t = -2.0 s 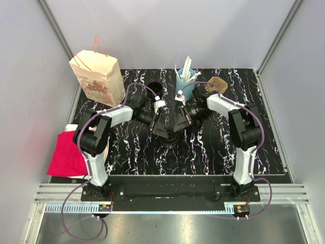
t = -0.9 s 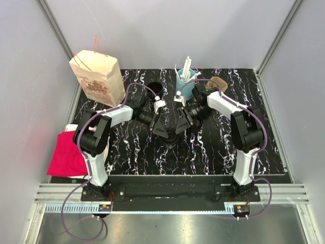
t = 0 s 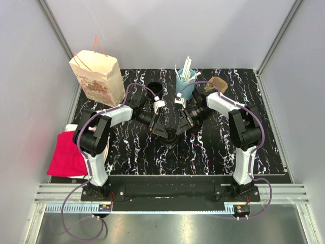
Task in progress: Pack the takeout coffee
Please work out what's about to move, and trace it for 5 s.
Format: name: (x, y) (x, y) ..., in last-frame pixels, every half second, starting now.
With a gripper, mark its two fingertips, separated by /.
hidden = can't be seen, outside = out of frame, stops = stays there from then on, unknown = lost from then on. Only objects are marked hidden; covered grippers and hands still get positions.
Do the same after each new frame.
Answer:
robot's right gripper: (177, 134)/(178, 134) (177, 136)/(178, 136) (177, 136)/(178, 136) (176, 133)/(178, 133) (174, 126)/(176, 126) (175, 128)/(176, 128) (175, 129)/(176, 129) (175, 132)/(177, 132) (175, 130)/(178, 128) (179, 140)/(181, 139) (177, 140)/(179, 140)

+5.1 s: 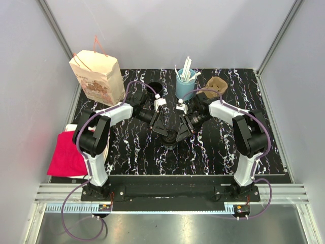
robot's right gripper: (177, 140)/(178, 140) (177, 141)/(178, 141) (177, 141)/(178, 141) (177, 141)/(178, 141) (177, 141)/(177, 141) (175, 140)/(176, 140) (175, 141)/(175, 141) (175, 139)/(176, 139) (175, 137)/(179, 136) (176, 130)/(182, 124) (169, 134)/(174, 122)

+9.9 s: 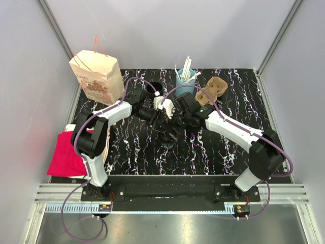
robot's left gripper: (164, 131)/(166, 132) (163, 128)/(166, 131) (165, 130)/(168, 133) (159, 121)/(162, 125) (155, 133)/(157, 135) (157, 135)/(159, 136) (158, 136)/(160, 137) (160, 137)/(162, 139) (160, 136)/(162, 138) (162, 138)/(163, 140) (163, 140)/(163, 141)
robot's right gripper: (166, 138)/(172, 125) (169, 140)/(174, 126) (170, 142)/(175, 128) (171, 143)/(175, 129) (169, 139)/(174, 127) (170, 135)/(174, 127) (170, 134)/(173, 128) (171, 134)/(173, 129) stops

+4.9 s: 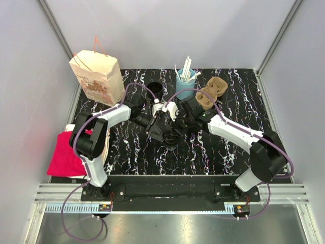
robot's left gripper: (163, 139)/(164, 140) (163, 141)/(164, 142) (164, 142)/(165, 143) (164, 143)/(165, 143) (164, 143)/(165, 144) (164, 139)/(166, 142) (159, 130)/(163, 135) (151, 116)/(157, 124) (134, 104)/(142, 112) (118, 106)/(129, 112) (111, 106)/(124, 110)
robot's right gripper: (172, 133)/(173, 131) (172, 134)/(173, 132) (173, 134)/(174, 132) (173, 135)/(174, 132) (173, 135)/(174, 132) (174, 134)/(175, 132) (174, 136)/(176, 131) (172, 137)/(177, 122) (173, 132)/(178, 116) (176, 138)/(179, 127) (168, 147)/(172, 138)

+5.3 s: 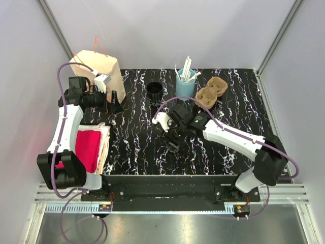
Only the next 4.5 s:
black lidded coffee cup: (174, 142) (173, 141) (172, 138) (191, 127) (218, 113) (243, 116) (242, 118) (239, 118) stops
robot's right gripper: (169, 147)/(172, 140) (167, 145)/(168, 142) (168, 141)/(168, 141) (172, 129)/(172, 129) (205, 107)/(205, 107) (241, 115)/(241, 115) (239, 114)/(239, 114) (237, 115)/(237, 115) (235, 115)/(238, 114) (231, 107)/(243, 100)

